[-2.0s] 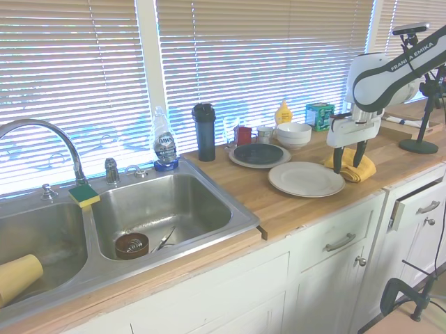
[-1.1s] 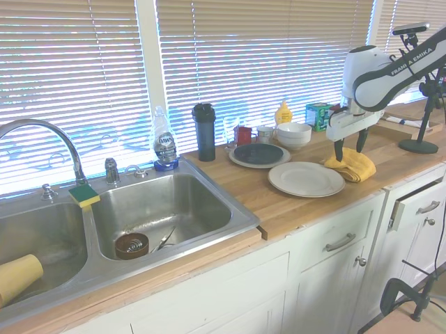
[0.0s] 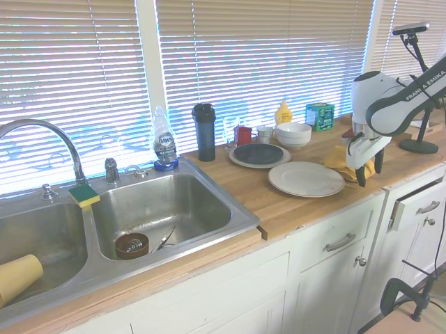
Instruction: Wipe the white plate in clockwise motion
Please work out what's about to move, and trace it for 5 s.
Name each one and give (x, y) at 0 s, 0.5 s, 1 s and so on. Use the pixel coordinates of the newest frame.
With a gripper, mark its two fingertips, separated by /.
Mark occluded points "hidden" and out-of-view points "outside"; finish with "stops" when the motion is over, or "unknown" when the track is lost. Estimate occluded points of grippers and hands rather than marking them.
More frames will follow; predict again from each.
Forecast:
yellow cloth: (351, 164) (350, 164) (347, 163) (346, 163) (345, 163) (345, 162) (344, 160) (332, 155) (309, 143) (298, 149) (296, 160)
gripper: (377, 174)/(363, 186) (369, 172)/(357, 185) (366, 170)/(354, 184) (367, 169)/(353, 183) (360, 173)/(349, 181) (359, 176)/(353, 180) (356, 176)/(354, 177) (340, 165)/(338, 165) (322, 145)/(320, 145) (309, 151)/(307, 152) (306, 166)/(304, 166)

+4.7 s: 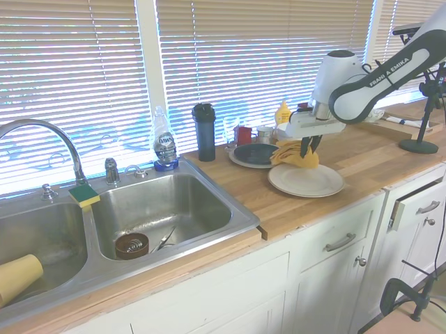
yellow cloth: (295, 154) (296, 164) (297, 167) (300, 166) (305, 169) (301, 171) (291, 170) (294, 166) (301, 167) (305, 171) (299, 173)
gripper: (307, 158)/(304, 159) (310, 169)/(308, 169) (314, 178)/(312, 178) (313, 173)/(311, 173) (321, 176)/(319, 177) (315, 180)/(313, 180) (303, 180)/(300, 180) (305, 174)/(303, 174) (314, 173)/(312, 174) (321, 179)/(319, 180) (311, 180)/(309, 181)

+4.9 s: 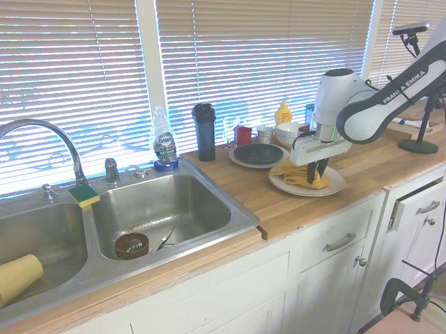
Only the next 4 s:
yellow cloth: (300, 174) (292, 169) (284, 165) (292, 166) (301, 167) (295, 168) (286, 169) (258, 159) (236, 165)
gripper: (314, 181)/(311, 182) (299, 179)/(297, 179) (296, 174)/(294, 174) (305, 171)/(303, 172) (316, 175)/(314, 176) (314, 181)/(312, 181) (296, 176)/(294, 176) (270, 159)/(268, 160) (248, 165)/(246, 166)

